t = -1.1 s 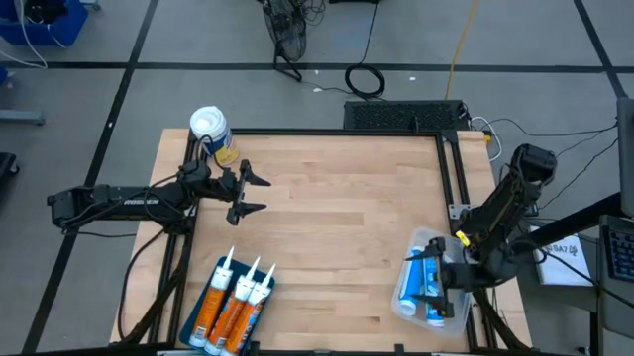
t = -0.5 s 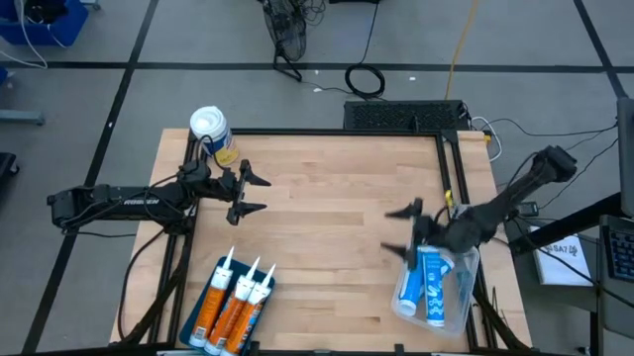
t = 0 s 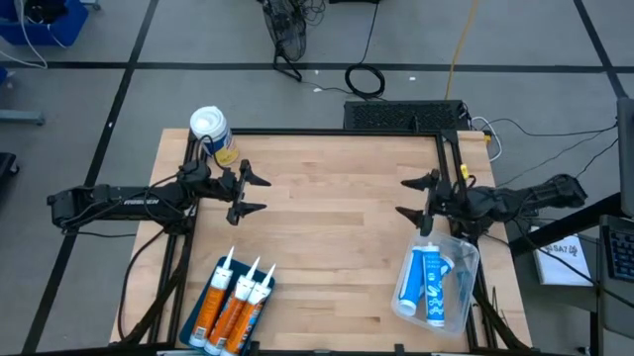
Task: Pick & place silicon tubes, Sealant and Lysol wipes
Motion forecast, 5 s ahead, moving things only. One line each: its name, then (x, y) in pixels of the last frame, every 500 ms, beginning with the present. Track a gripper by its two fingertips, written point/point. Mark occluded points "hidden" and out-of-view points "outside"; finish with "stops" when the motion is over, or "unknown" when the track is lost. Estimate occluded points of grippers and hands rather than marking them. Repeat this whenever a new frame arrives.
robot's left gripper: (272, 186)/(268, 206) (272, 186)/(268, 206) (272, 186)/(268, 206) (272, 186)/(268, 206) (272, 186)/(267, 204) (246, 175)/(241, 195) (239, 170)/(241, 189) (245, 177)/(248, 196) stops

